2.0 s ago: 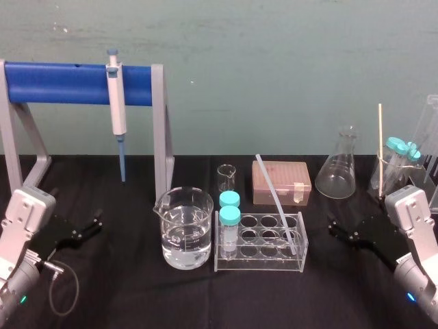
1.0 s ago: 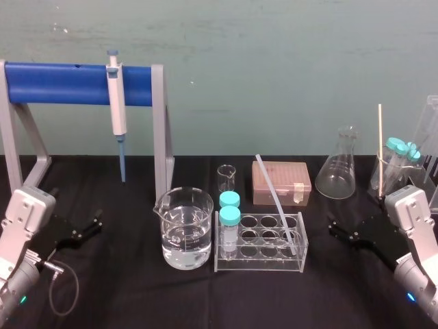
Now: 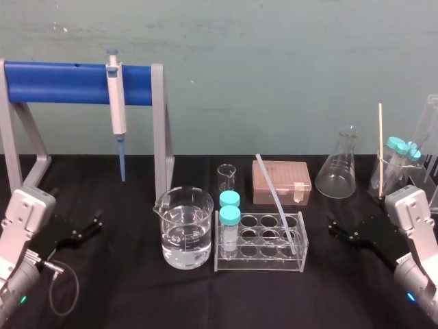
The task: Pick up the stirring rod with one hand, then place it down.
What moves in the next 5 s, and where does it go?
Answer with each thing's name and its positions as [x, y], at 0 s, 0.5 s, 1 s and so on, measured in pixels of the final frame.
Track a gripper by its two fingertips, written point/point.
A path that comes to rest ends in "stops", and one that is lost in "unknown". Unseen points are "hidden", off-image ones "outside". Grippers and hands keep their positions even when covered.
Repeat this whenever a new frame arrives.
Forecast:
robot's right gripper: [328, 212]/[366, 193] [328, 212]/[366, 193] [328, 212]/[366, 193] [314, 193]/[349, 170] [282, 185]/[313, 157] [266, 183]/[293, 155] [258, 179]/[284, 154] [251, 178]/[274, 154] [249, 180]/[272, 155] [249, 180]/[272, 156] [254, 174]/[267, 161]

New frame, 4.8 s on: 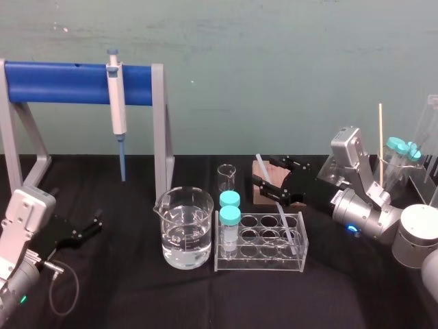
translucent white stirring rod: [277, 204] [282, 202] [284, 196] [288, 182] [294, 159] [305, 147] [317, 158] [321, 162] stops
robot's right gripper: [252, 176]/[269, 159] [259, 171]/[265, 165] [262, 169]/[264, 167] [266, 151]/[269, 148] [275, 118]/[278, 116] [288, 112]/[291, 109] [305, 122]/[308, 120] [310, 126]/[314, 123] stops

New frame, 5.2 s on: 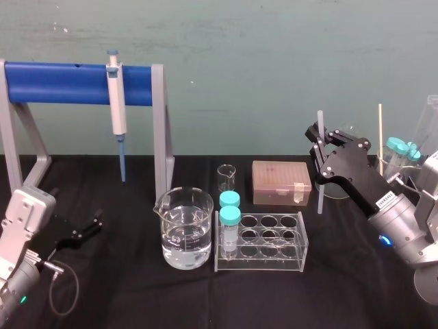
translucent white stirring rod: [322, 162] [322, 162] [322, 162] [322, 162] [322, 162] [322, 162] [317, 161] [309, 160] [299, 161] [288, 167] [284, 171]
robot's right gripper: [309, 127]/[313, 124] [309, 127]/[313, 124] [309, 127]/[313, 124] [309, 126]/[313, 124] [309, 126]/[313, 124] [309, 126]/[313, 124] [306, 129]/[309, 126] [298, 127]/[301, 124] [285, 127]/[288, 125] [275, 133]/[278, 131] [270, 136]/[272, 134]

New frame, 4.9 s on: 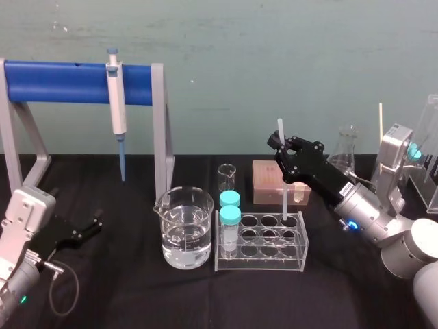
translucent white stirring rod: [284, 169] [282, 177] [281, 190] [282, 196] [282, 197] [279, 203] stops
robot's right gripper: [270, 136]/[273, 133] [268, 144]/[270, 142] [266, 157]/[268, 155] [266, 161]/[268, 159] [266, 161]/[268, 160] [262, 162]/[269, 157] [255, 165]/[274, 153] [253, 165]/[276, 150] [267, 135]/[295, 119] [316, 134]/[349, 133] [325, 174]/[358, 176]

